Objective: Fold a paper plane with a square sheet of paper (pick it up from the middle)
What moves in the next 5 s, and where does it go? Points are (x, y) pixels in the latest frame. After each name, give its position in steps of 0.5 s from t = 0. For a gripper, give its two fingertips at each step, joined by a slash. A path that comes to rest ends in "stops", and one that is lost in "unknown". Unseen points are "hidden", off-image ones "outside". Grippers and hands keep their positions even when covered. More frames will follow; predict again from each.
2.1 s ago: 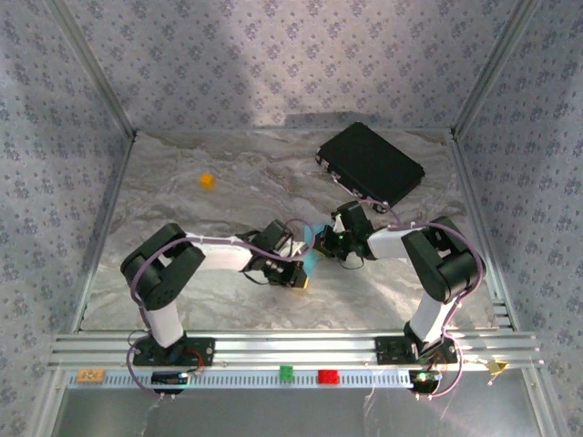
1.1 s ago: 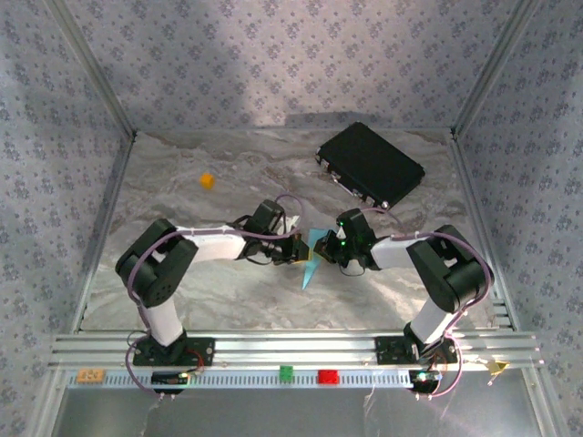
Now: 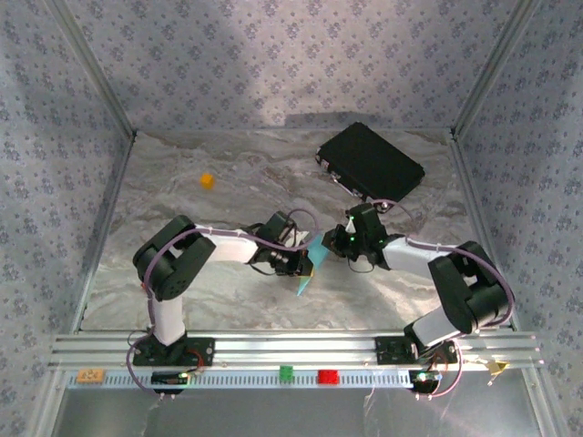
robot's right gripper: (323, 242)/(324, 243) (313, 249)/(315, 250) (326, 242)/(328, 243) (336, 236)/(337, 238) (321, 236)/(322, 237) (318, 255)/(319, 256) (334, 240)/(335, 241) (343, 228)/(344, 229) (321, 253)/(321, 253) stops

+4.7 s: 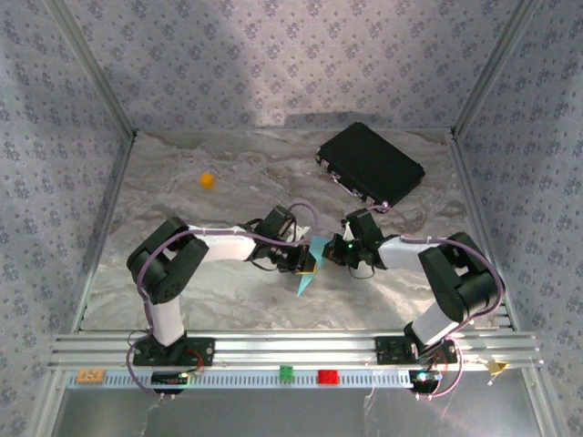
robot's left gripper: (315, 271)/(316, 271) (308, 288)/(308, 288) (301, 293)/(301, 293) (318, 269)/(319, 269) (309, 283)/(310, 283) (295, 295)/(295, 295) (290, 267)/(292, 267) (298, 262)/(301, 261) (304, 265)/(308, 264) (305, 266)/(310, 265) (308, 269)/(313, 268)
robot's right gripper: (324, 254)/(324, 254) (325, 254)/(326, 254) (326, 253)/(326, 253) (327, 253)/(327, 253) (327, 253)/(327, 253) (327, 252)/(327, 252) (331, 246)/(333, 247) (339, 256)/(342, 258) (335, 261)/(339, 263) (330, 264)/(333, 266) (325, 264)/(328, 266)

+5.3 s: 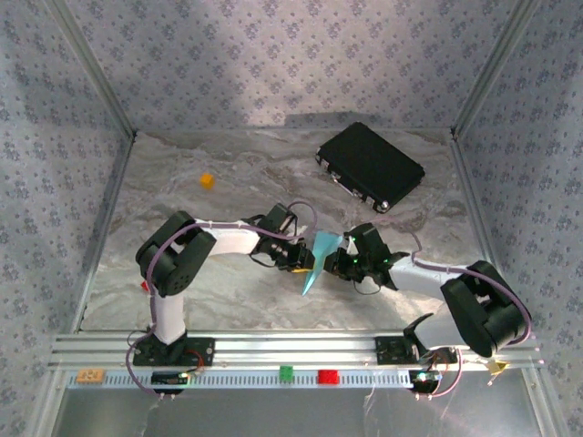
light blue folded paper: (321, 255) (322, 255) (308, 246) (289, 239) (283, 244) (282, 248) stops
robot's left gripper: (310, 270)/(314, 269) (314, 270)/(315, 270) (303, 254)/(304, 254) (281, 249)/(282, 249) (277, 256)/(277, 256) (277, 259)/(277, 259) stops

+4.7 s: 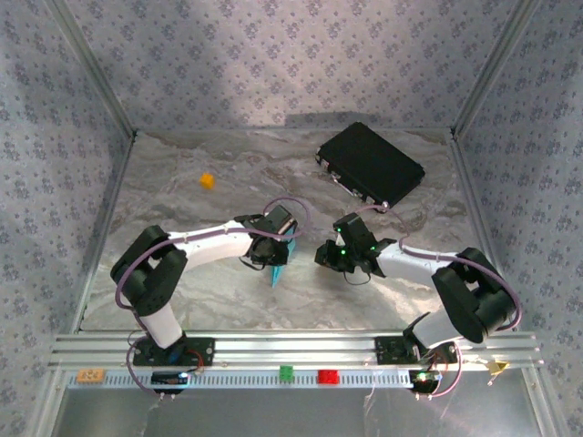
robot's left gripper: (275, 259)/(279, 259) (275, 260)/(279, 260) (275, 261)/(279, 262) (275, 263)/(279, 263) (276, 260)/(285, 261) (276, 260)/(287, 260) (275, 260)/(287, 259) (274, 245)/(290, 244) (231, 232)/(252, 226) (170, 216)/(203, 207) (160, 209)/(192, 204)
robot's right gripper: (317, 259)/(321, 260) (317, 258)/(321, 260) (316, 258)/(320, 260) (316, 258)/(320, 260) (317, 256)/(321, 258) (321, 254)/(326, 256) (329, 248)/(335, 250) (348, 234)/(360, 239) (378, 209)/(402, 216) (399, 216)/(431, 222) (389, 213)/(419, 214)

